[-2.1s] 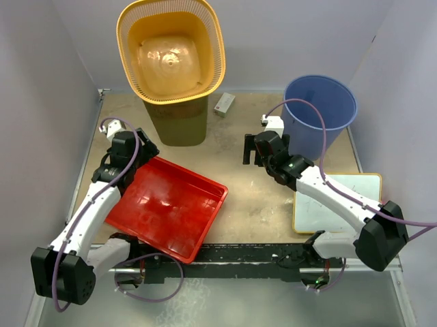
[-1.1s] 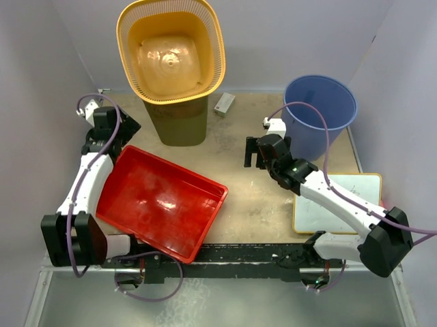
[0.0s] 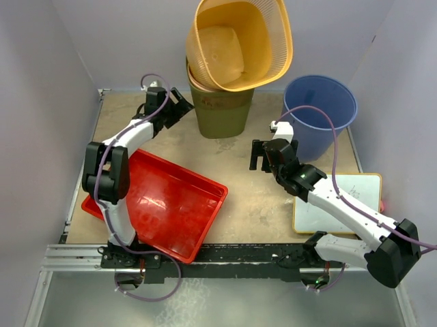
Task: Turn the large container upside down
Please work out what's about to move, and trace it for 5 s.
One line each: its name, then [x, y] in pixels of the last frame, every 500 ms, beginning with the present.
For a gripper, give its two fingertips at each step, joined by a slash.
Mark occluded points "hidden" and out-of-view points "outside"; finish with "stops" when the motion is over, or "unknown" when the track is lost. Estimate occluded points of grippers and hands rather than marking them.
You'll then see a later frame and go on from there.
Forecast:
red plastic tray: [158, 202] [158, 202] [158, 202] [157, 199] [154, 190] [162, 159] [182, 142] [182, 144] [169, 146] [165, 154] [171, 166]
robot's left gripper: [179, 118]/[193, 107] [150, 119]/[168, 107] [147, 168]/[163, 158] [169, 169]/[180, 161] [176, 154]/[178, 153] [178, 129]/[179, 127] [186, 113]/[187, 112] [170, 118]/[170, 116] [151, 126]/[152, 124] [128, 131]/[129, 129] [119, 172]/[121, 171]

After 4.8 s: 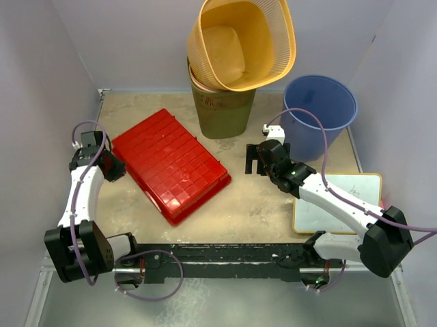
red plastic tray: [171, 166] [171, 166] [171, 166] [168, 163] [156, 153] [156, 153] [152, 149] [145, 144] [143, 144] [137, 143] [130, 143]
robot's left gripper: [123, 172]/[124, 172] [130, 157]/[140, 152] [198, 180]/[213, 183] [199, 205]/[210, 208] [145, 183]/[157, 176] [194, 172]/[207, 171] [163, 191]/[173, 187] [128, 178]/[138, 170] [194, 159]/[205, 156] [203, 160]/[214, 157] [156, 163]/[167, 157]
robot's right gripper: [249, 163]/[273, 161] [245, 163]/[269, 161] [245, 165]/[269, 164] [252, 162]/[277, 163] [252, 163]/[277, 163] [253, 165]/[277, 166] stops

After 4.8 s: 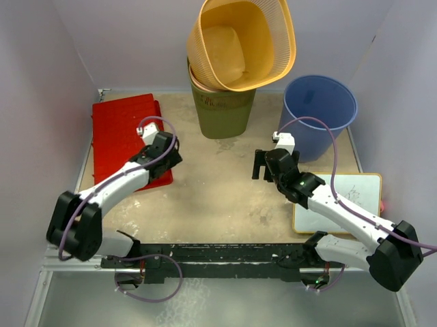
red plastic tray: [130, 143] [130, 143] [122, 144] [118, 145] [117, 145] [114, 143] [111, 138] stops
robot's left gripper: [166, 162]/[176, 157] [174, 166]/[185, 162] [167, 173]/[177, 168] [152, 173]/[162, 167] [144, 183]/[154, 177] [117, 193]/[124, 184] [120, 179]/[128, 171] [142, 128]/[155, 121] [196, 80]/[216, 78] [209, 66]/[231, 63] [208, 66]/[209, 66]

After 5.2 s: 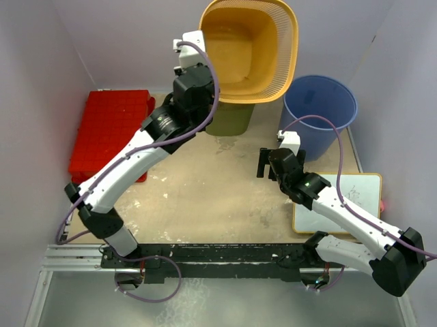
yellow slotted basket: [244, 52] [224, 57] [212, 98] [230, 153] [222, 145] [214, 147] [209, 164] [205, 163] [204, 161] stops
robot's left gripper: [203, 68]/[204, 67] [170, 65]/[171, 64] [158, 107]/[160, 107] [192, 164]/[193, 164] [179, 159]/[179, 158] [166, 178]/[176, 169] [123, 157]/[140, 146] [117, 142]/[134, 130] [151, 155]/[167, 145] [166, 158]/[174, 152] [170, 157]/[173, 155]
robot's right gripper: [262, 164]/[287, 165] [262, 164]/[287, 165] [287, 150]/[314, 155] [308, 134]/[339, 142] [309, 135]/[340, 142] [302, 139]/[332, 145] [300, 139]/[330, 145] [297, 140]/[327, 145] [275, 145]/[303, 145] [239, 144]/[262, 139] [230, 150]/[249, 148]

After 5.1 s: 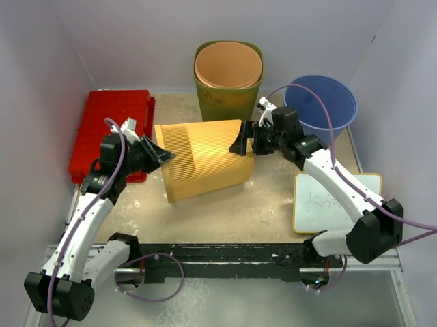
yellow slotted basket: [204, 159] [207, 154] [213, 145] [237, 145] [233, 152] [228, 152] [221, 148] [209, 143] [201, 140] [198, 137] [180, 118]
robot's left gripper: [170, 157]/[173, 155] [171, 154]/[173, 152] [168, 152]/[175, 147] [178, 167]/[187, 162] [167, 164]/[180, 159] [149, 142]/[164, 137] [146, 139]/[161, 135] [155, 127]/[169, 127] [201, 144]/[212, 150] [219, 167]/[231, 174] [178, 140]/[192, 140]
robot's right gripper: [230, 150]/[248, 148] [232, 144]/[248, 144] [232, 133]/[246, 129] [224, 139]/[231, 129] [243, 131]/[265, 125] [268, 165]/[293, 162] [221, 166]/[240, 163] [250, 156]/[274, 155] [266, 160]/[290, 162] [265, 161]/[289, 163] [269, 159]/[294, 161]

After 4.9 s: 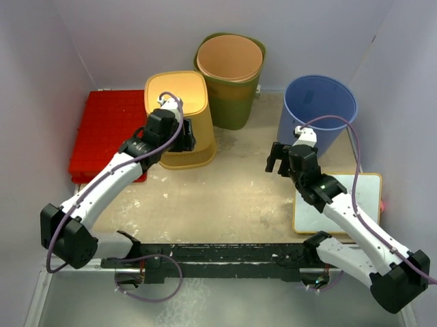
yellow slotted basket: [181, 120] [174, 106] [176, 99] stops
olive green bin: [229, 80] [232, 78] [235, 77] [235, 77] [235, 77] [235, 77] [237, 77] [240, 79] stops
peach nested buckets: [229, 61] [233, 59] [236, 57] [236, 57] [236, 57] [236, 57] [239, 58] [241, 59] stops
small white box: [253, 91] [259, 89] [264, 89] hidden hidden hidden hidden hidden hidden hidden hidden
robot's left gripper: [181, 141]/[195, 141] [167, 128]/[180, 125] [172, 113]/[185, 110] [173, 130]/[185, 128] [176, 141]/[189, 139] [177, 145]/[189, 143] [177, 146]/[189, 144] [178, 147]/[190, 146] [179, 148]/[192, 146] [181, 149]/[194, 148] [184, 149]/[196, 147]
robot's right gripper: [269, 159]/[293, 161] [269, 152]/[294, 154] [259, 131]/[285, 131] [239, 91]/[264, 95] [235, 79]/[259, 87] [235, 78]/[258, 88] [245, 76]/[266, 87] [254, 82]/[268, 89] [269, 82]/[281, 87] [274, 90]/[296, 90] [281, 106]/[281, 106]

